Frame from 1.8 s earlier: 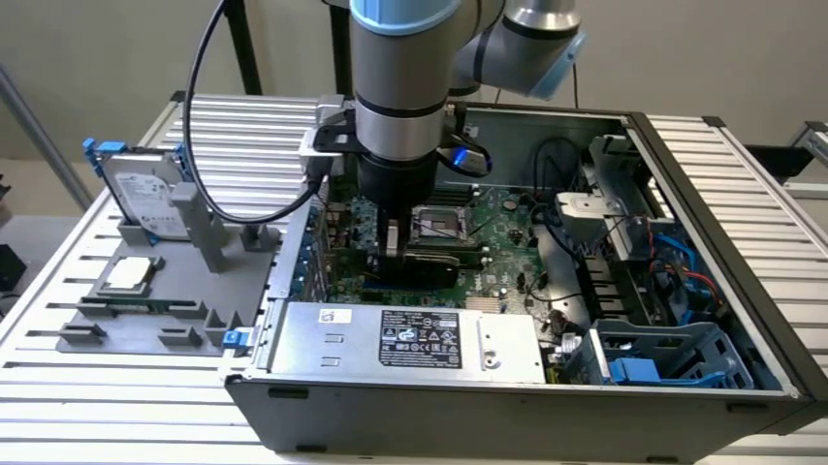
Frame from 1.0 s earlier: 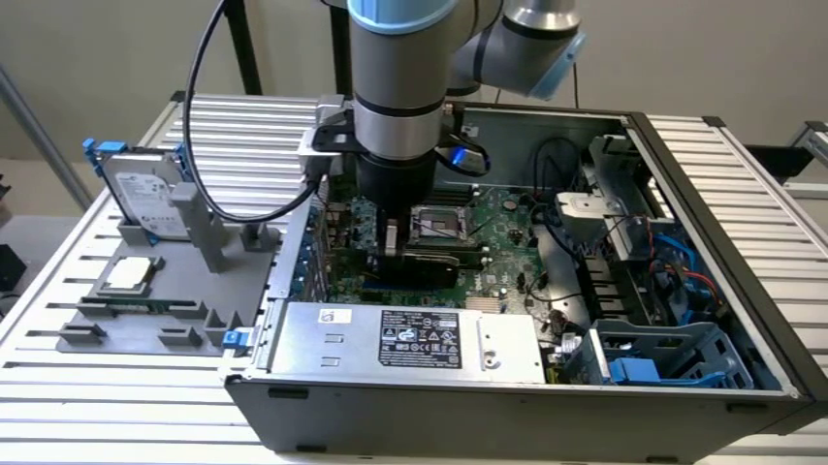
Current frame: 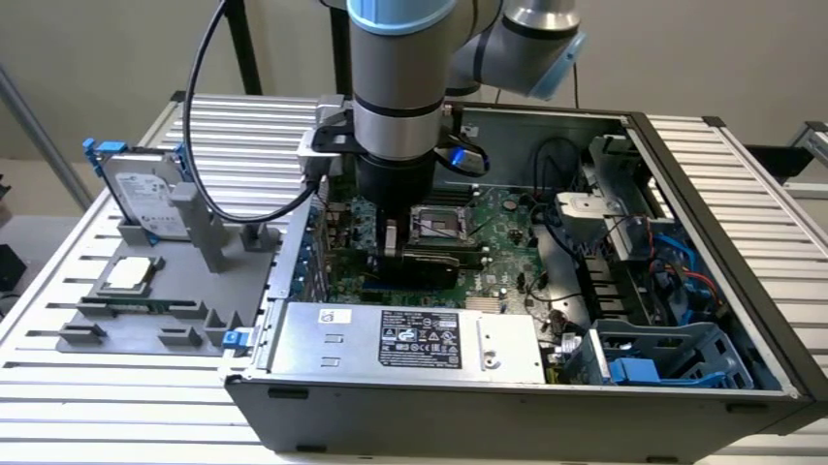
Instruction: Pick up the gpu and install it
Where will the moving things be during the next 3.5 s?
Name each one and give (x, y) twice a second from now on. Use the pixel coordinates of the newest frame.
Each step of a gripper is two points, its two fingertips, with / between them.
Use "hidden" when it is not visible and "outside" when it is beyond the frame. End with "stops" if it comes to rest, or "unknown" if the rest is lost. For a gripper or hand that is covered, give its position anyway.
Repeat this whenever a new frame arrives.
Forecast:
gripper: (390, 269)/(390, 269) (390, 269)/(390, 269) (389, 269)/(389, 269) (392, 235)/(388, 290) (392, 223)/(388, 279) (393, 211)/(388, 267) stops

